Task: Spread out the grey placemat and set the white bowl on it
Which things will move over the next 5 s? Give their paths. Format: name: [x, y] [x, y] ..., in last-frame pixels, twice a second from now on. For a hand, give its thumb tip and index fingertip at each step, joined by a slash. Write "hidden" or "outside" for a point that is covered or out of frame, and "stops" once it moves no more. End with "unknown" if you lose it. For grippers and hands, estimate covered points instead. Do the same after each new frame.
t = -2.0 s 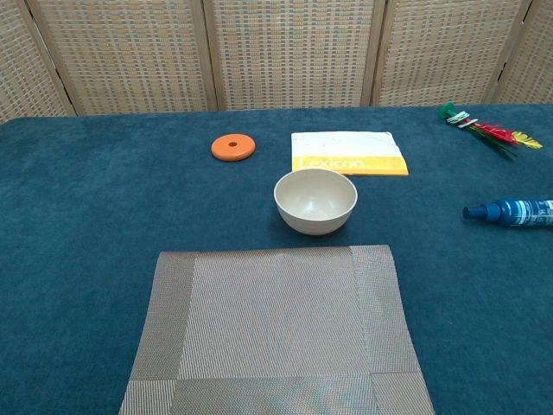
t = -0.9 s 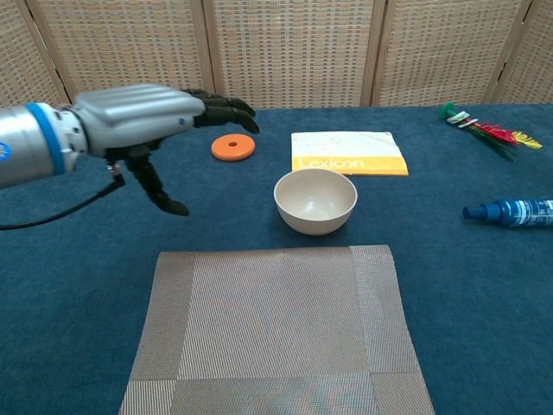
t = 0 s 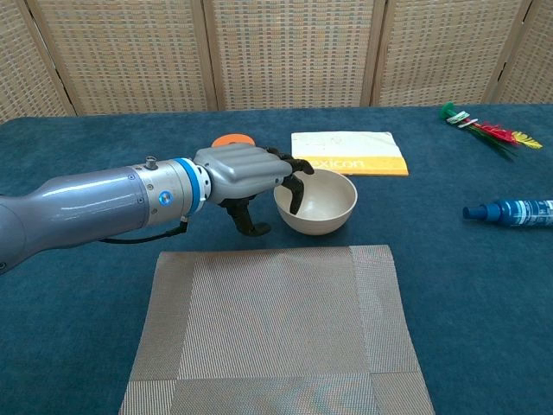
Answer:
white bowl: [315, 201] [292, 195] [171, 142] [71, 148] [41, 181] stops
left robot hand: [269, 227]/[294, 212] [257, 198]/[265, 190] [137, 145]/[144, 136] [40, 152]/[42, 121] [9, 174]/[5, 97] [62, 238]/[92, 196] [105, 343]/[133, 323] [114, 407]/[150, 390] [100, 413]/[139, 406] [115, 413]/[150, 413] [128, 413]/[156, 413]

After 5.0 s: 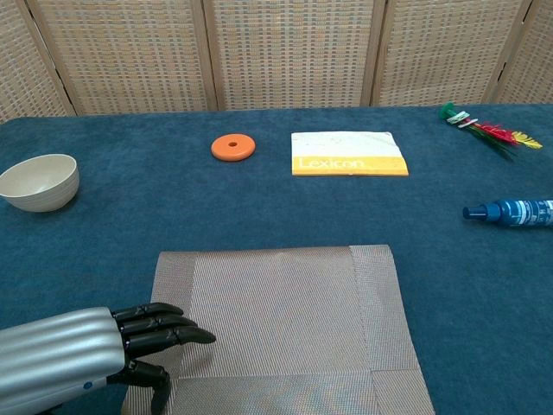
grey woven placemat: [276, 334] [277, 334] [279, 333] [282, 331] [276, 316] [276, 278] [273, 280] [274, 285] stops
left robot hand: [128, 413]/[156, 413] [135, 413]/[152, 413] [142, 412]/[149, 413] [183, 332]/[190, 335] [219, 187]/[226, 184] [166, 144]/[170, 137] [146, 153]/[155, 137] [98, 131]/[100, 52] outside outside outside
right robot hand: outside outside outside outside outside outside outside outside [551, 346]/[500, 260] [511, 388]/[393, 295] [486, 386]/[376, 305]

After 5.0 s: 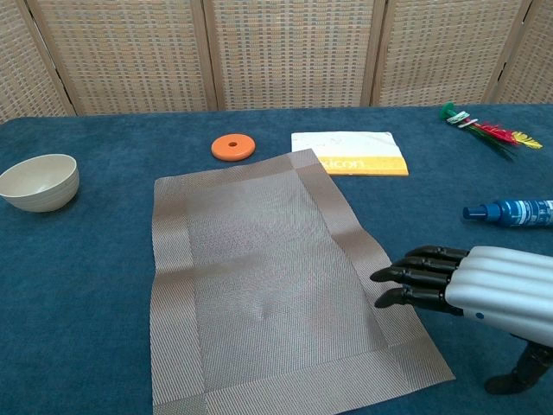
grey woven placemat: [274, 285] [274, 285] [273, 285] [273, 284] [313, 308] [377, 296] [370, 258] [358, 242] stops
left robot hand: outside outside outside outside outside outside outside outside outside [52, 254]/[117, 162] [117, 269]/[182, 203]
right robot hand: [486, 386]/[376, 305] [468, 387]/[363, 307] [438, 374]/[343, 297] [415, 354]/[366, 325] [451, 347]/[441, 352] [494, 249]/[491, 255] [451, 173]/[434, 173] [460, 117]/[374, 107] [528, 118]/[457, 35] outside outside

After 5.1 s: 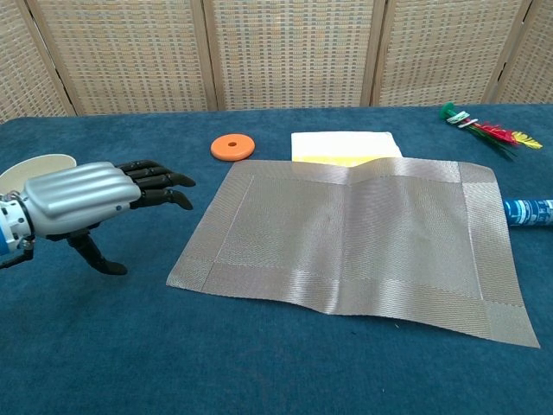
grey woven placemat: [357, 244] [357, 244] [359, 242] [359, 241] [359, 241] [354, 245] [313, 264] [267, 282] [255, 287] [245, 289] [245, 291]
left robot hand: [125, 271]/[191, 208] [165, 274]/[230, 221] [183, 271]/[246, 225] [191, 254]/[244, 221] [196, 251]/[222, 238] [184, 258]/[197, 251] [129, 290]/[149, 278] [65, 325]/[93, 311] [47, 338]/[77, 322] [30, 347]/[64, 328] [23, 293]/[100, 193]

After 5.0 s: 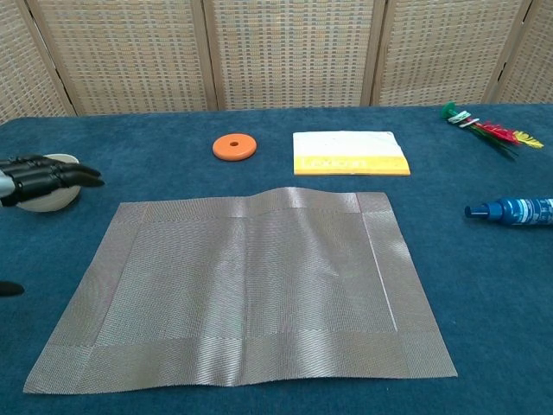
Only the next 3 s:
white bowl: [41, 182] [41, 182] [39, 177] [68, 160] [165, 181] [240, 237] [242, 247]
left robot hand: [22, 290]/[103, 183] [2, 223]/[39, 165] [9, 206]/[20, 183] [45, 186]/[46, 174] [133, 208]/[136, 198] [201, 265]/[217, 246] [203, 284]/[237, 245]

